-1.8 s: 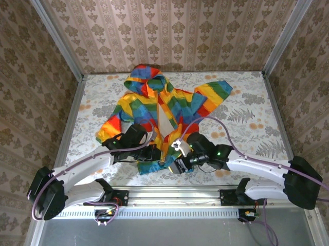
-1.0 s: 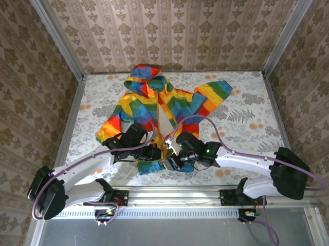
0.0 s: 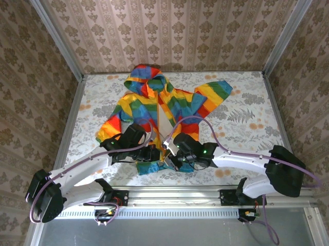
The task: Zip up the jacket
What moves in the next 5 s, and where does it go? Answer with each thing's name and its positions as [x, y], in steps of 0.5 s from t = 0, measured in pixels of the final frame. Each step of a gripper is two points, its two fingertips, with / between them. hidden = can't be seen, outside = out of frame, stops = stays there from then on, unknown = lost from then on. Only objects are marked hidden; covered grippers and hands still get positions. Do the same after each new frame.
rainbow striped hooded jacket: [163, 119] [163, 120] [163, 121] [163, 121] [163, 122] [163, 122] [164, 123] [164, 125] [165, 126] [167, 127] [168, 127]
robot's left gripper: [160, 158]/[160, 158] [160, 159]/[161, 159] [159, 164]/[159, 164] [158, 163]/[158, 163] [156, 164]/[156, 164] [154, 165]/[154, 165] [153, 165]/[153, 165] [152, 167]/[152, 167] [152, 167]/[152, 167] stops
robot's right gripper: [166, 160]/[166, 159] [166, 159]/[166, 159] [167, 157]/[167, 157] [170, 147]/[170, 147] [169, 139]/[169, 139] [167, 132]/[168, 132] [167, 125]/[167, 125] [166, 116]/[166, 116] [172, 105]/[172, 105] [175, 98]/[175, 98] [177, 85]/[178, 85]

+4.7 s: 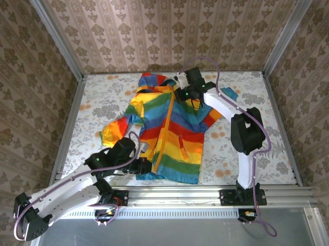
robot's left gripper: [153, 169]/[153, 169] [152, 171]/[152, 171] [151, 174]/[151, 174] [148, 170]/[148, 170] [139, 159]/[145, 158] [119, 132]/[129, 132] [98, 122]/[119, 124] [96, 126]/[116, 127] [96, 125]/[114, 125] [101, 120]/[119, 120] [98, 116]/[116, 116]
robot's right gripper: [177, 94]/[177, 94] [178, 81]/[178, 81] [180, 72]/[180, 72] [183, 89]/[183, 89] [191, 95]/[192, 95] [206, 105]/[211, 104] [216, 115]/[234, 113] [224, 118]/[244, 119] [222, 119]/[240, 120] [217, 117]/[235, 116] [220, 113]/[238, 113]

